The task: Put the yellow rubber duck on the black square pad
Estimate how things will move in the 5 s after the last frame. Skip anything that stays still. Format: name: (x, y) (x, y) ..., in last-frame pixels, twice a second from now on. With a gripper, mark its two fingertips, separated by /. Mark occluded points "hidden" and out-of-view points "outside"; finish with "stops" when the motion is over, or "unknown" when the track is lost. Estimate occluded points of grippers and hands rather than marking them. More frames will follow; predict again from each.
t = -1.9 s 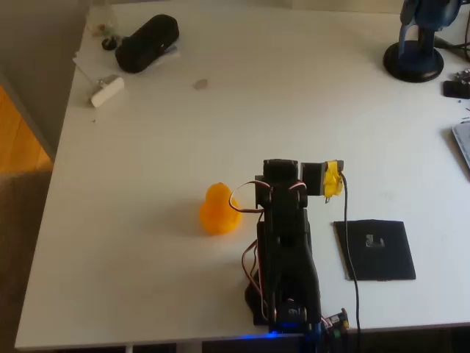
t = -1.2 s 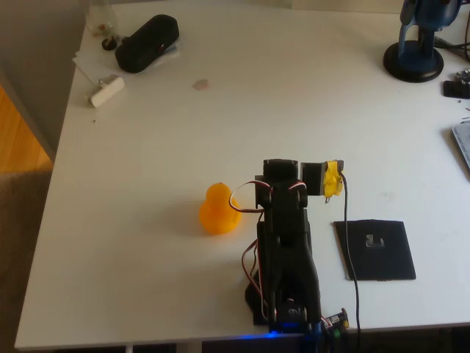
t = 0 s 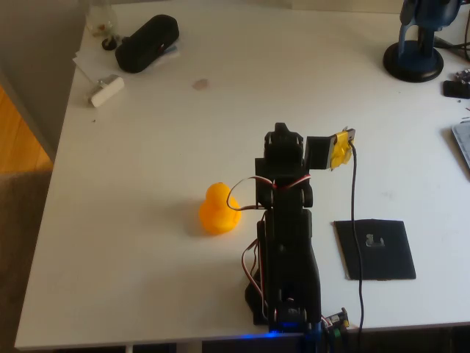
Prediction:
gripper: (278, 132)/(278, 129) (279, 120)/(279, 116) (280, 109)/(278, 106) (237, 148)/(234, 146) (219, 167)/(216, 166) (224, 186)/(221, 185) (227, 190)/(206, 184) (236, 181)/(216, 175) (230, 179)/(209, 173) (233, 188)/(211, 182) (235, 198)/(211, 194)

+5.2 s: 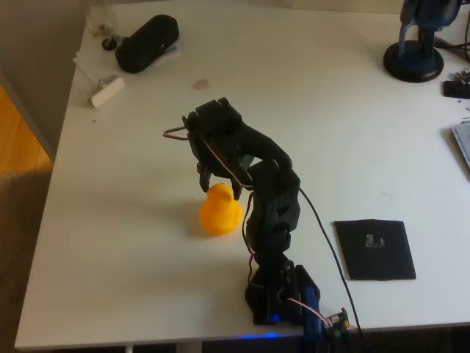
yellow rubber duck: (220, 211) (222, 212) (223, 213) (225, 213) (225, 211) (225, 208) (226, 206) (228, 206) (230, 206) (231, 206) (234, 207)
gripper: (236, 200)/(211, 196) (238, 205)/(214, 202) (238, 205)/(214, 202) (236, 213)/(211, 212) (230, 213)/(206, 213) (228, 200)/(203, 197) (235, 205)/(211, 202) (242, 201)/(219, 196) (245, 202)/(221, 197) stops

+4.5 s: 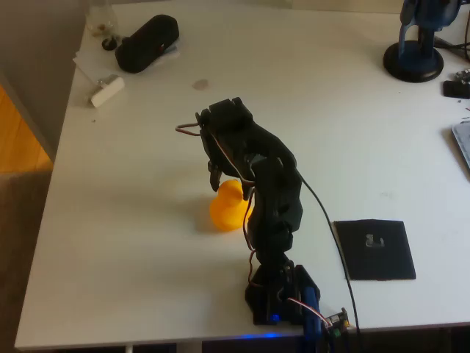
yellow rubber duck: (231, 206) (234, 208) (235, 203) (236, 180) (263, 173) (326, 188) (363, 228) (381, 233) (392, 236) (376, 230) (367, 227)
gripper: (245, 201)/(221, 196) (245, 201)/(224, 197) (245, 200)/(232, 197) (240, 174)/(228, 168) (276, 168)/(267, 157) (334, 196)/(330, 183) (382, 234)/(381, 220) (400, 251)/(403, 239) (396, 233)/(400, 221) (373, 235)/(376, 224) (371, 230)/(374, 219)

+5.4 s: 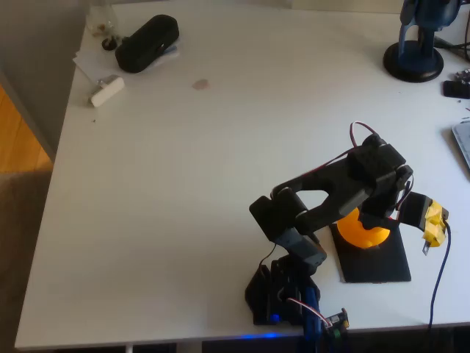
yellow rubber duck: (363, 227) (366, 222) (358, 223) (364, 232) (366, 236) (370, 239) stops
gripper: (368, 228)/(370, 217) (374, 223)/(376, 211) (360, 227)/(362, 215) (369, 236)/(373, 225) (370, 240)/(374, 230) (370, 240)/(379, 217) (361, 222)/(367, 199) (321, 192)/(324, 169) (309, 141)/(313, 115) (274, 154)/(275, 137) (259, 169)/(258, 163)

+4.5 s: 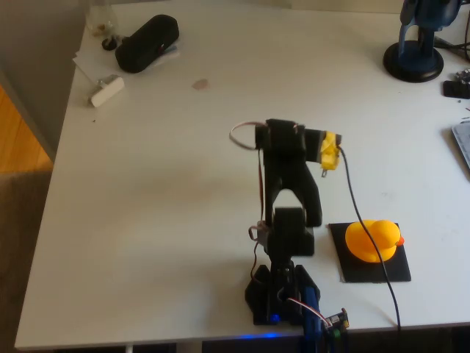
gripper: (274, 154)/(275, 137) (259, 169)/(258, 163) (258, 168)/(258, 163) (259, 170)/(259, 169) (259, 175)/(259, 174) stops

